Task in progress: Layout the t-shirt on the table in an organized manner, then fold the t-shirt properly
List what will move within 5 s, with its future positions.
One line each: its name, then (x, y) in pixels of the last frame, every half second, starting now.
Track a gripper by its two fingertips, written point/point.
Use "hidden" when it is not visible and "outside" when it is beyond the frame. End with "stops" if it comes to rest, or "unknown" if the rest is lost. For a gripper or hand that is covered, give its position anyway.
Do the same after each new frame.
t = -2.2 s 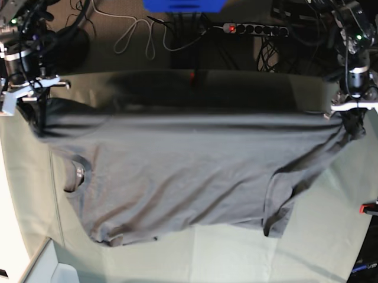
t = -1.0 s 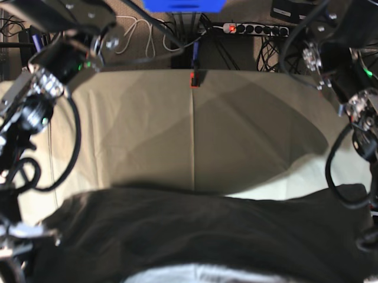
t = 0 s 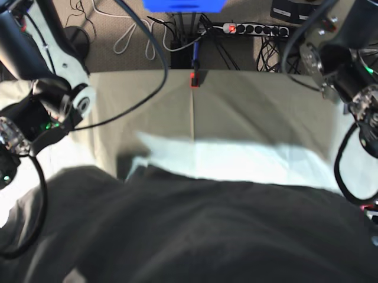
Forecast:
grey t-shirt: (184, 237) (194, 230) (205, 224) (211, 219) (208, 215) (206, 212) stops
robot's left gripper: outside outside (357, 280)/(356, 281) outside outside (347, 196)/(331, 207) (337, 164)/(323, 174) (330, 179)/(314, 188) (326, 181)/(319, 185) (329, 183)/(329, 183) (338, 174)/(330, 179)
robot's right gripper: outside outside outside outside outside (95, 233)/(74, 229) (108, 185)/(84, 188) (119, 149)/(92, 155) (122, 140)/(94, 146) (137, 163)/(113, 168) (136, 164)/(114, 167)

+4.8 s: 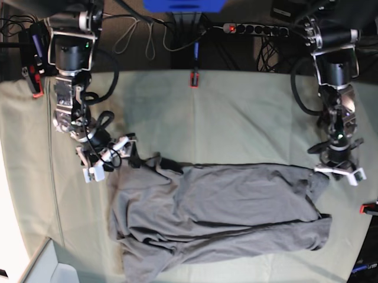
grey t-shirt: (206, 212) (206, 212) (206, 212) (206, 212) (210, 200) (216, 183) (218, 177) (219, 177) (219, 177) (213, 165) (205, 163)
robot's left gripper: (336, 178)/(336, 178) (335, 173)/(322, 182) (326, 175)/(313, 184) (314, 178)/(313, 178) (330, 168)/(330, 168) (354, 138)/(353, 138) (360, 127)/(359, 127) (359, 126)/(359, 126) (360, 126)/(359, 126) (359, 118)/(358, 118) (371, 121)/(371, 121)
robot's right gripper: (137, 165)/(115, 168) (137, 164)/(115, 166) (135, 160)/(117, 162) (126, 151)/(122, 152) (117, 150)/(116, 150) (86, 114)/(84, 114) (114, 112)/(105, 115) (147, 104)/(128, 111) (142, 116)/(135, 118) (100, 111)/(99, 111) (87, 86)/(86, 86)

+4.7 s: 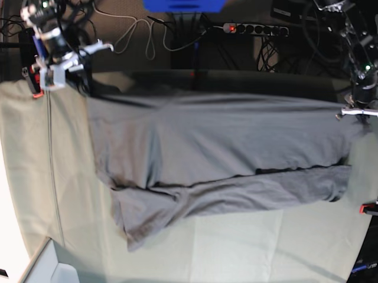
grey t-shirt: (210, 154) (202, 168) (198, 204) (185, 256) (180, 248) (180, 219) (193, 186) (205, 167) stops
robot's left gripper: (364, 117)/(363, 118) (373, 149)/(372, 150) (339, 252)/(338, 252) outside outside (329, 227)/(328, 227) (350, 155)/(349, 156) (356, 120)/(356, 120) (348, 110)/(348, 111) (349, 110)/(348, 111) (349, 115)/(349, 116)
robot's right gripper: (90, 93)/(88, 94) (85, 120)/(84, 120) (62, 242)/(60, 242) outside outside (35, 207)/(34, 207) (48, 120)/(47, 120) (55, 94)/(54, 94) (102, 76)/(101, 76) (146, 86)/(124, 91) (146, 88)/(125, 94)

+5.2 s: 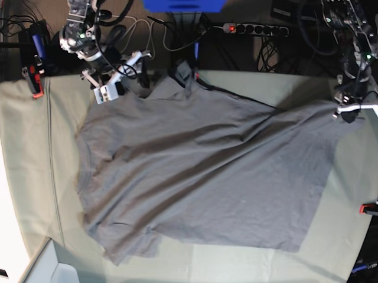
grey t-shirt: (205, 166) (204, 164) (204, 162) (204, 164) (199, 174) (196, 180) (195, 183) stops
robot's left gripper: (350, 118)/(349, 119) (350, 121)/(350, 122) (348, 112)/(348, 112) (349, 106)/(349, 106) (355, 140)/(354, 141) (340, 174)/(340, 175) (326, 193)/(325, 194) (334, 196)/(328, 203) (339, 151)/(328, 166) (337, 147)/(328, 163) (335, 152)/(335, 153)
robot's right gripper: (147, 84)/(126, 90) (144, 75)/(142, 76) (104, 86)/(103, 86) (83, 87)/(82, 87) (92, 120)/(90, 120) (94, 157)/(92, 158) (95, 173)/(94, 173) (103, 168)/(99, 169) (84, 161)/(70, 162) (91, 131)/(77, 133) (91, 132)/(78, 134)

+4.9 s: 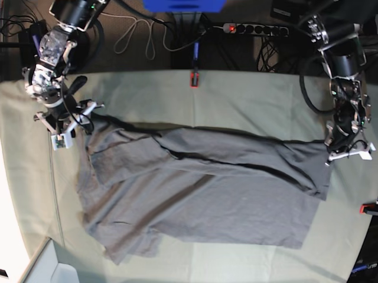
grey t-shirt: (196, 185) (194, 184) (192, 183) (190, 187) (191, 170) (196, 153) (196, 148) stops
robot's left gripper: (334, 152)/(334, 153) (338, 152)/(337, 153) (346, 148)/(345, 149) (354, 170)/(353, 171) (343, 130)/(342, 131) (343, 104)/(342, 104) (351, 100)/(350, 101) (355, 94)/(346, 105) (361, 107)/(353, 119) (362, 108)/(353, 119) (361, 102)/(352, 114)
robot's right gripper: (91, 132)/(77, 134) (102, 123)/(88, 125) (68, 132)/(67, 132) (50, 163)/(49, 163) (62, 109)/(61, 110) (65, 88)/(64, 88) (68, 79)/(67, 79) (53, 80)/(40, 82) (75, 97)/(61, 100) (102, 135)/(88, 138) (101, 150)/(88, 153)

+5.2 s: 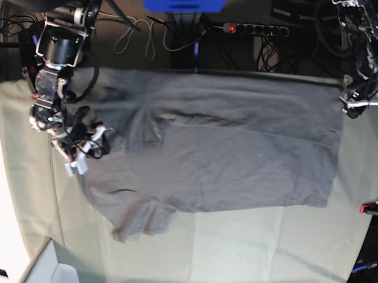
robot's left gripper: (361, 102)/(352, 114) (361, 103)/(352, 114) (362, 107)/(353, 118) (360, 127)/(352, 139) (330, 142)/(322, 154) (333, 141)/(325, 150) (335, 137)/(326, 144) (331, 139)/(330, 140) (339, 137)/(338, 138) stops
robot's right gripper: (107, 150)/(95, 153) (112, 151)/(108, 152) (111, 177)/(110, 177) (112, 177)/(111, 177) (112, 171)/(111, 172) (111, 171)/(110, 172) (111, 172)/(110, 172) (111, 172)/(110, 172) (111, 176)/(110, 177) (111, 183)/(110, 183) (116, 189)/(115, 190)

